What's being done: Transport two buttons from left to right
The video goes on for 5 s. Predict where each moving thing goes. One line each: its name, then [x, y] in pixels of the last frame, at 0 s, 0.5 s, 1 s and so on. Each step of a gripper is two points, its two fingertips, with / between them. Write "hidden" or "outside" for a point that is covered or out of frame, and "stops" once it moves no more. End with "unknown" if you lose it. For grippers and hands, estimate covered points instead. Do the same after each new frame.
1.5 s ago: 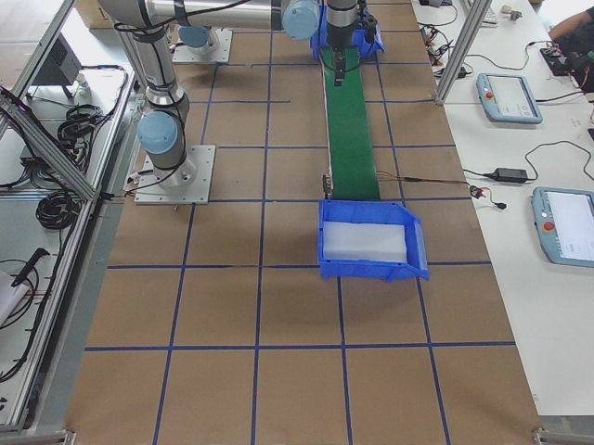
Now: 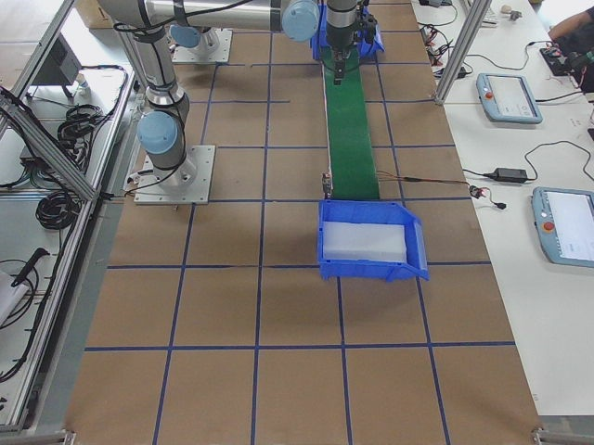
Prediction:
red push button: hidden hidden [345, 54] [346, 56] [346, 58] [346, 61] [346, 63] [346, 65] [347, 68] [348, 70] [348, 73]

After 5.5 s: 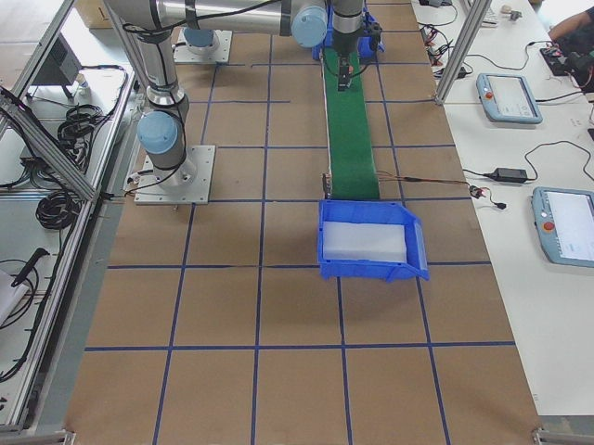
red push button: [348, 76] [348, 79] [348, 81] [348, 84] [349, 87] [349, 90] hidden hidden hidden hidden hidden
black two-finger gripper: [342, 91]/[343, 74] [342, 91]/[343, 74] [342, 91]/[343, 74] [342, 90]/[343, 73] [342, 91]/[343, 74] [344, 93]/[341, 76] [347, 102]/[337, 85] [350, 114]/[333, 96] [358, 127]/[334, 114] [362, 138]/[334, 130] [360, 146]/[332, 142]

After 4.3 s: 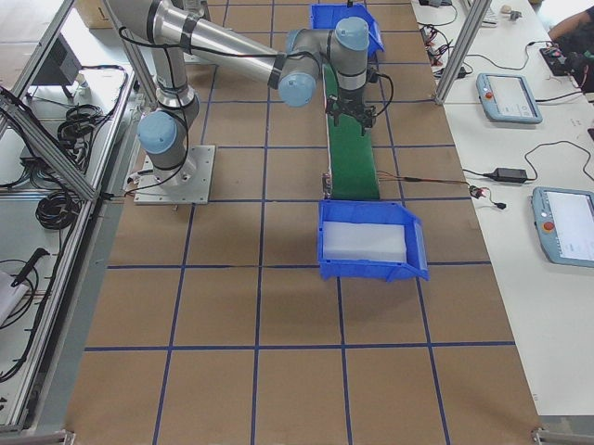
black two-finger gripper: [363, 134]/[335, 125] [361, 142]/[333, 137] [360, 150]/[331, 149] stops

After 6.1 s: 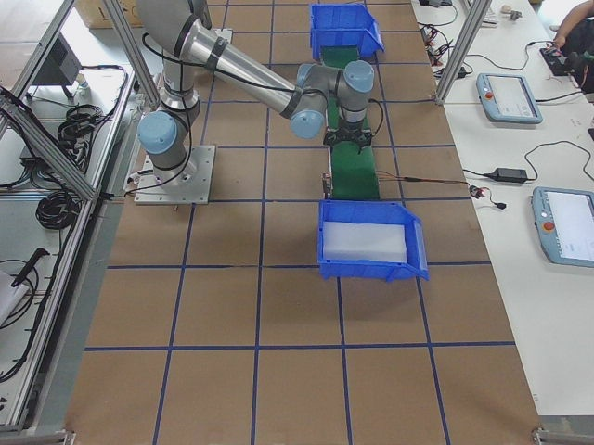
red push button: hidden [354, 138] [354, 140] [354, 143] [355, 145] [355, 148] [355, 151] [355, 152] [355, 154] [368, 150] [371, 173]
black two-finger gripper: [360, 153]/[331, 152] [363, 154]/[335, 153] [366, 154]/[338, 154] [369, 155]/[340, 155] [369, 154]/[340, 155] [368, 154]/[340, 154] [368, 154]/[340, 154] [365, 154]/[344, 154] [362, 154]/[349, 154] [374, 151]/[361, 150] [378, 174]/[364, 173]

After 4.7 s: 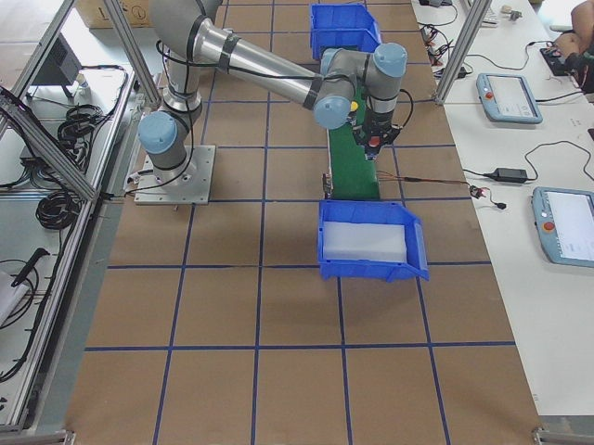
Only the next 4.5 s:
red push button: [372, 148] [370, 188] [368, 228] [367, 248] stops
black two-finger gripper: [379, 149]/[366, 148] [377, 189]/[363, 189] [375, 229]/[361, 230] [377, 246]/[358, 247] [381, 241]/[354, 244] [385, 217]/[354, 219] [387, 180]/[357, 181] [385, 155]/[356, 155] [374, 156]/[346, 153] [369, 156]/[341, 153]

